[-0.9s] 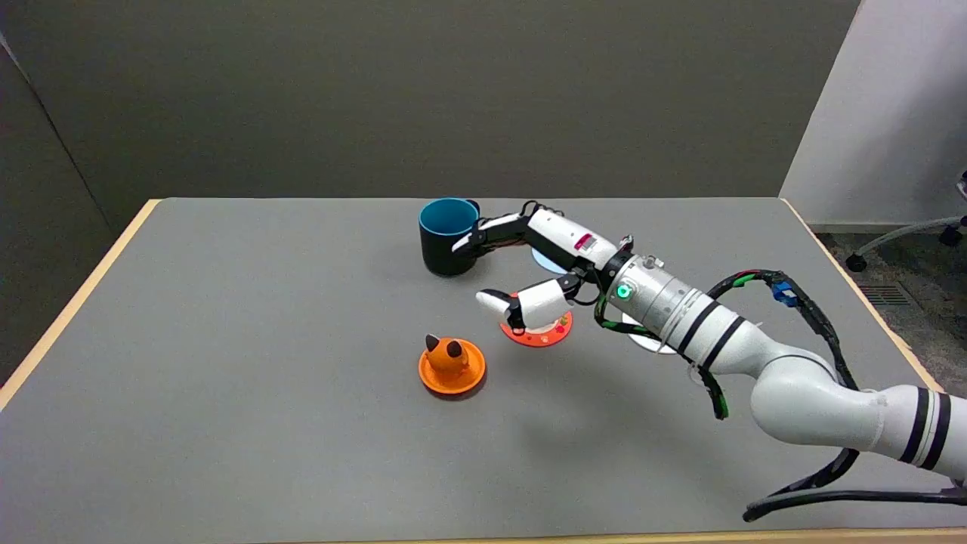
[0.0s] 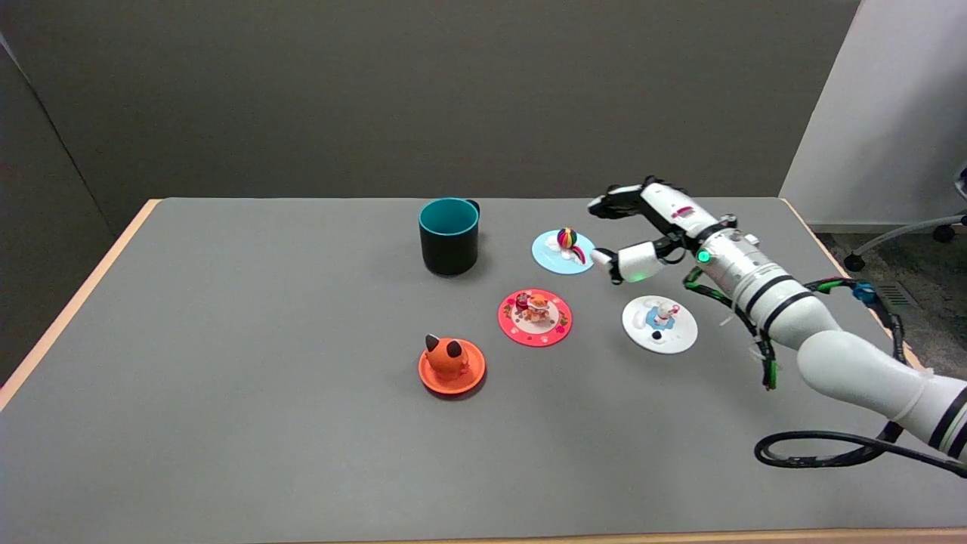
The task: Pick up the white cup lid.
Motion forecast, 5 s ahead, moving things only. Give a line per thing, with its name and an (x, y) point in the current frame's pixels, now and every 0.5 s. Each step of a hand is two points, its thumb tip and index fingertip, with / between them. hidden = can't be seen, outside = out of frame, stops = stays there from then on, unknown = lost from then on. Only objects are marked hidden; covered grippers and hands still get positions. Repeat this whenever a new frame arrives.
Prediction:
five-fingered robot hand: (594, 254)/(589, 209) (627, 279)/(625, 234) (661, 303)/(661, 259) (658, 314)/(657, 262) (656, 323)/(652, 264) (659, 327)/(654, 272) (662, 328)/(658, 287) (666, 321)/(659, 290) (665, 318)/(655, 289) (659, 312)/(660, 297) (659, 312)/(658, 297)

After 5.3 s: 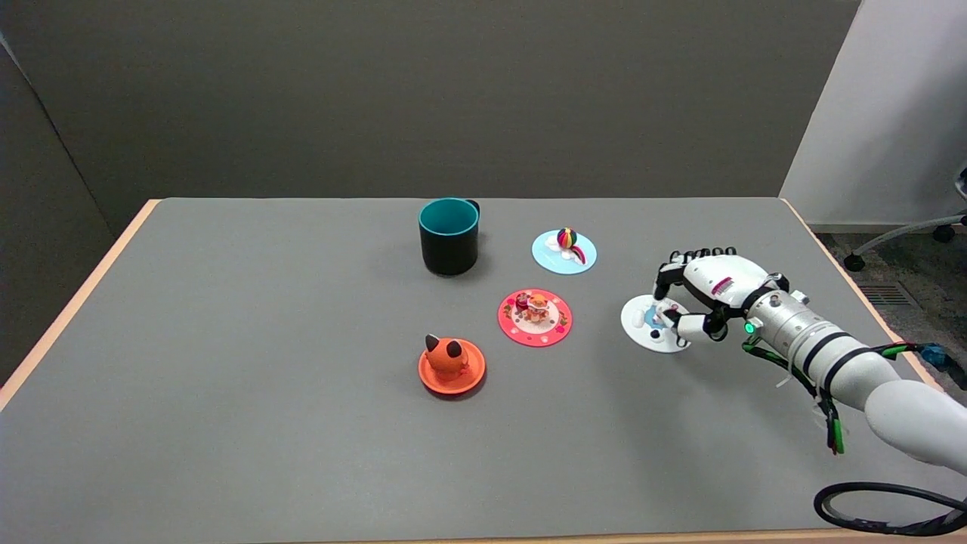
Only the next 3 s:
white cup lid: (659, 323) (659, 323) (659, 323) (661, 315) (651, 306) (632, 296) (620, 269)
five-fingered robot hand: (660, 313)/(656, 296) (659, 317)/(650, 287) (656, 323)/(651, 301) (658, 317)/(660, 300) (648, 308)/(652, 294) (630, 296)/(632, 284) (620, 269)/(620, 256)

